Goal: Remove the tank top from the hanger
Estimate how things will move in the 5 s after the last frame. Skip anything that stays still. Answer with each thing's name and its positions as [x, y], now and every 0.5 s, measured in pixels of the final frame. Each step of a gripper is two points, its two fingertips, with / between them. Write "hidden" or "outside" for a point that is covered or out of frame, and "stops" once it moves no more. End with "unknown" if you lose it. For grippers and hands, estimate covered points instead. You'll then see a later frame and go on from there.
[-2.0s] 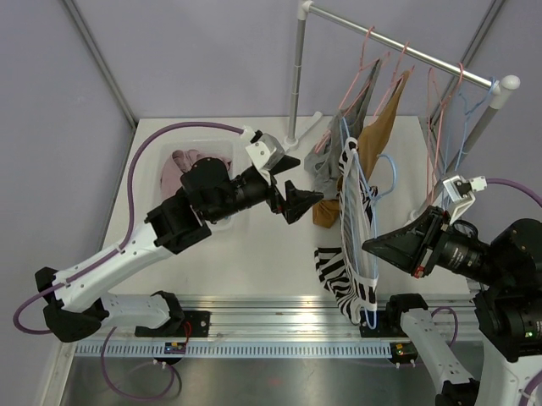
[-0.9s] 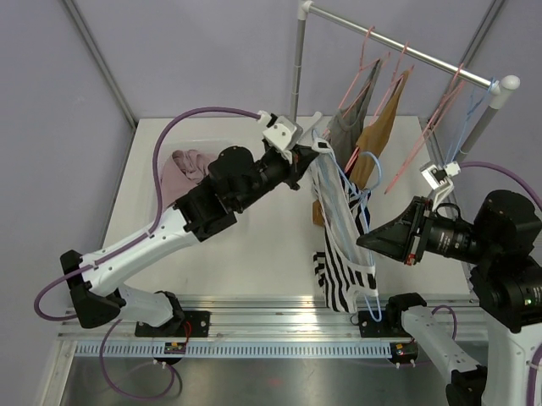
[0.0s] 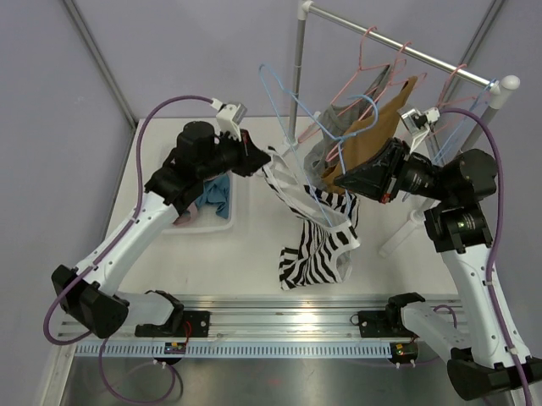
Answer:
black-and-white striped tank top: [315, 228] [311, 241] [304, 248] [301, 252] [301, 252] [301, 252] [301, 252] [301, 252] [301, 252] [292, 262] [249, 213]
brown tank top: [367, 145] [364, 149] [363, 151] [362, 152] [362, 152] [362, 152] [362, 152] [362, 152] [362, 152] [362, 156] [359, 160]
blue wire hanger: [316, 145] [344, 135] [387, 157] [402, 160] [391, 130] [399, 118] [401, 122] [401, 121] [406, 120] [406, 123] [409, 124]
robot's left gripper: [270, 157]/[270, 157] [277, 202]/[277, 202] [259, 200]/[262, 200] [233, 198]/[262, 203] [218, 203]/[248, 209] [217, 204]/[246, 210] [231, 211]/[259, 221] [271, 234]/[297, 248] [294, 240]/[318, 253] [294, 247]/[294, 247] [252, 193]/[253, 193]
robot's right gripper: [335, 179]/[335, 179] [355, 131]/[355, 131] [426, 170]/[426, 170] [396, 171]/[396, 171] [382, 134]/[382, 134] [400, 117]/[400, 117] [393, 126]/[395, 128] [381, 120]/[405, 137] [381, 196]/[407, 185] [380, 211]/[406, 197] [381, 211]/[407, 196]

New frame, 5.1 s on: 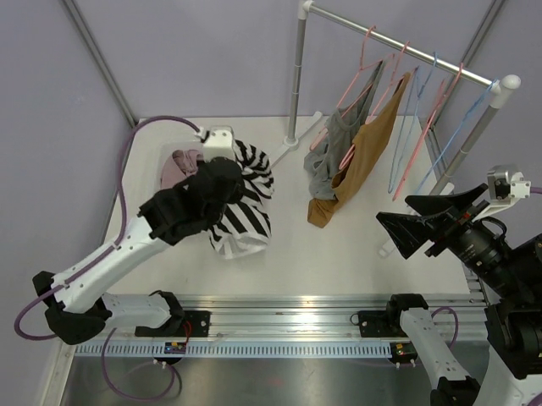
black-and-white striped tank top: [239, 201] [181, 169] [198, 187] stops
brown tank top: [358, 162] [358, 162] [358, 162] [358, 162] [358, 162] [358, 162] [358, 162] [357, 161] [354, 158] [353, 162] [351, 172]
blue wire hanger: [410, 124] [408, 121] [407, 120] [405, 120] [405, 119] [400, 119] [392, 119] [394, 119] [393, 121] [393, 119] [398, 118]
pink wire hanger: [379, 107] [379, 107] [379, 107] [379, 107] [379, 107] [379, 106] [378, 105] [378, 104] [376, 99] [374, 107] [369, 125]
spare pink wire hanger: [429, 129] [430, 127] [429, 127] [429, 127] [425, 125] [418, 122] [406, 118] [404, 117] [399, 120] [401, 120] [407, 120]
robot's left gripper: [230, 172]/[230, 172] [175, 131]/[175, 131] [192, 178]/[193, 178] [187, 177]/[202, 173] [163, 145]/[195, 139] [166, 190]/[200, 190] [169, 205]/[201, 205] [169, 204]/[201, 203] [169, 204]/[201, 203] [173, 201]/[205, 202] [194, 165]/[224, 175]
robot's right gripper: [381, 210]/[407, 195] [377, 206]/[401, 190] [367, 197]/[389, 185] [369, 177]/[390, 170] [373, 112]/[397, 122] [366, 98]/[389, 110] [372, 103]/[374, 105] [370, 105]/[373, 107] [368, 102]/[368, 102] [367, 94]/[367, 94] [361, 126]/[361, 126]

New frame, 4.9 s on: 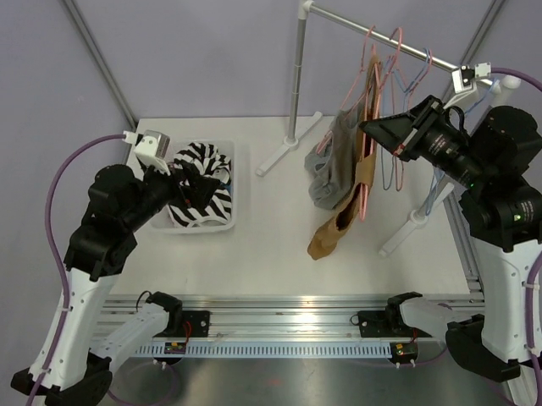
brown tank top: [353, 171] [332, 182] [315, 206] [309, 210] [300, 209] [294, 224] [286, 234] [278, 233] [279, 239] stops
blue wire hanger: [396, 118] [407, 118] [403, 116] [397, 113] [394, 111] [393, 109] [393, 107] [395, 106] [395, 108] stops
pink wire hanger: [373, 123] [342, 142] [328, 160] [322, 176] [317, 181] [315, 130] [334, 95] [426, 135] [414, 160] [407, 139] [418, 121]
spare pink wire hanger: [406, 120] [416, 121] [408, 118] [402, 116] [398, 114] [398, 112] [398, 110] [401, 108] [400, 111] stops
spare blue wire hanger: [457, 142] [461, 142] [461, 142] [460, 142] [459, 142] [455, 139] [453, 136] [451, 132] [452, 136] stops
robot's left gripper: [189, 171]/[220, 180] [214, 128]/[242, 147] [257, 120]/[284, 140] [271, 122]/[277, 125] [243, 113]/[243, 113] [253, 138]/[253, 138] [254, 164]/[255, 164] [245, 165]/[254, 167] [232, 169]/[260, 177] [211, 180]/[241, 190] [213, 185]/[243, 196]
robot's right gripper: [363, 124]/[363, 124] [339, 147]/[339, 147] [323, 169]/[323, 169] [325, 184]/[325, 184] [326, 211]/[326, 211] [324, 191]/[324, 191] [316, 113]/[316, 113] [406, 149]/[406, 149] [400, 170]/[400, 170] [390, 134]/[390, 134] [413, 115]/[413, 115]

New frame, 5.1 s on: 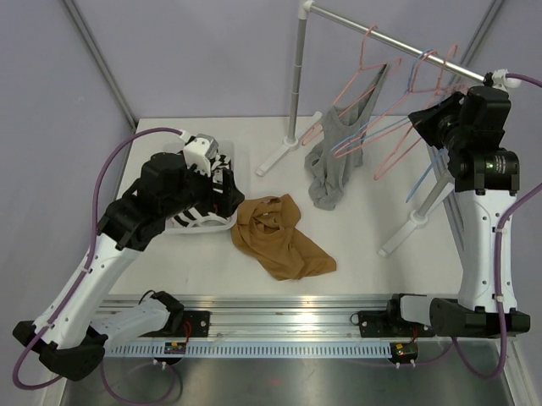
brown tank top: [279, 239] [279, 239] [280, 239] [283, 240] [268, 227] [212, 175] [196, 168] [197, 170] [198, 173] stops
blue wire hanger: [395, 113] [403, 115] stops
spare pink wire hanger: [398, 114] [406, 117] [408, 119] [409, 119] [406, 118] [408, 119] [410, 120] stops
robot's left gripper: [214, 185]/[244, 196] [231, 207]/[259, 218] [255, 229]/[282, 239] [284, 247]/[287, 248] [275, 219]/[275, 219] [200, 162]/[200, 162] [178, 152]/[179, 152] [192, 132]/[192, 132] [191, 176]/[191, 176] [169, 164]/[198, 156] [157, 155]/[191, 149]
robot's right gripper: [414, 117]/[414, 117] [403, 125]/[410, 134] [395, 139]/[419, 151] [372, 219]/[396, 205] [373, 231]/[398, 212] [372, 230]/[397, 211] [375, 195]/[388, 172] [373, 146]/[376, 139] [362, 125]/[367, 117] [300, 101]/[326, 111] [327, 86]/[358, 101]

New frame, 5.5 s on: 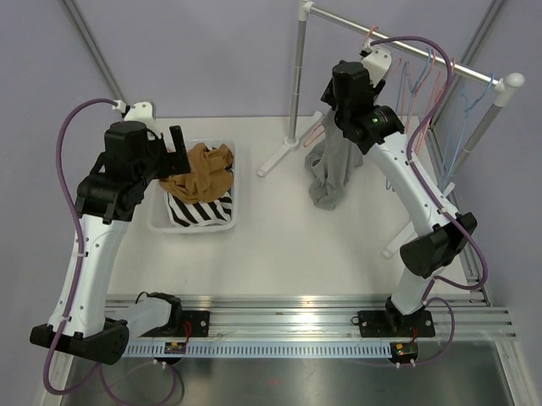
gray tank top: [338, 149] [337, 152] [334, 152] [327, 159] [307, 195] [300, 202] [297, 200] [295, 199] [295, 204] [299, 216] [300, 218]
pink wire hanger: [354, 88] [353, 86] [352, 82] [328, 118] [279, 185] [274, 183] [275, 179] [279, 188] [280, 177] [295, 128] [342, 101]
robot's left gripper: [149, 160]/[186, 155] [152, 160]/[188, 156] [157, 160]/[193, 157] [190, 160]/[224, 164] [216, 157]/[243, 165] [226, 162]/[235, 164] [229, 162]/[235, 163] [208, 159]/[209, 159] [224, 160]/[225, 160] [266, 187]/[266, 188] [247, 177]/[260, 184]
robot's right gripper: [336, 89]/[357, 99] [348, 94]/[348, 94] [348, 76]/[349, 76] [326, 124]/[327, 124] [278, 194]/[278, 194] [271, 191]/[271, 190] [276, 186]/[276, 186] [280, 201]/[281, 201] [294, 210]/[294, 210] [287, 131]/[287, 131] [339, 134]/[339, 134]

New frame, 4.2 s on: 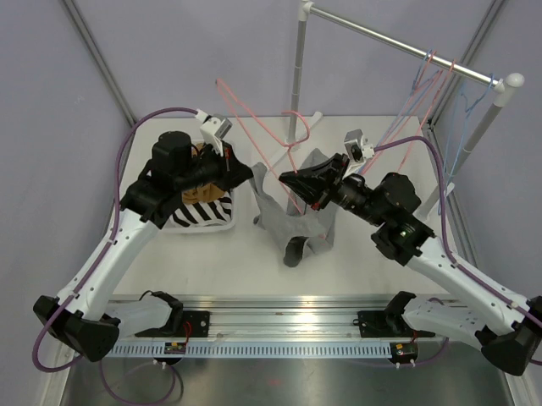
gray tank top: [299, 214] [300, 217] [300, 219] [301, 219] [301, 219] [301, 219] [301, 219] [298, 218] [274, 200] [220, 164] [193, 163]
pink wire hanger: [271, 142] [318, 114] [364, 90] [369, 93] [368, 97] [376, 92] [375, 99] [377, 97] [375, 97] stops
robot's left gripper: [254, 171]/[254, 171] [257, 177]/[257, 177] [237, 174]/[265, 187] [230, 173]/[259, 186] [237, 178]/[266, 192] [257, 187]/[285, 201] [290, 222]/[313, 238] [303, 229]/[304, 229] [275, 164]/[276, 164] [193, 108]/[194, 108] [172, 104]/[172, 104]
robot's right gripper: [282, 175]/[283, 174] [305, 116]/[305, 116] [349, 107]/[350, 107] [366, 83]/[366, 83] [360, 106]/[361, 107] [355, 92]/[385, 104] [361, 196]/[385, 187] [364, 227]/[387, 210] [370, 234]/[393, 216] [371, 235]/[394, 216] [367, 231]/[390, 213]

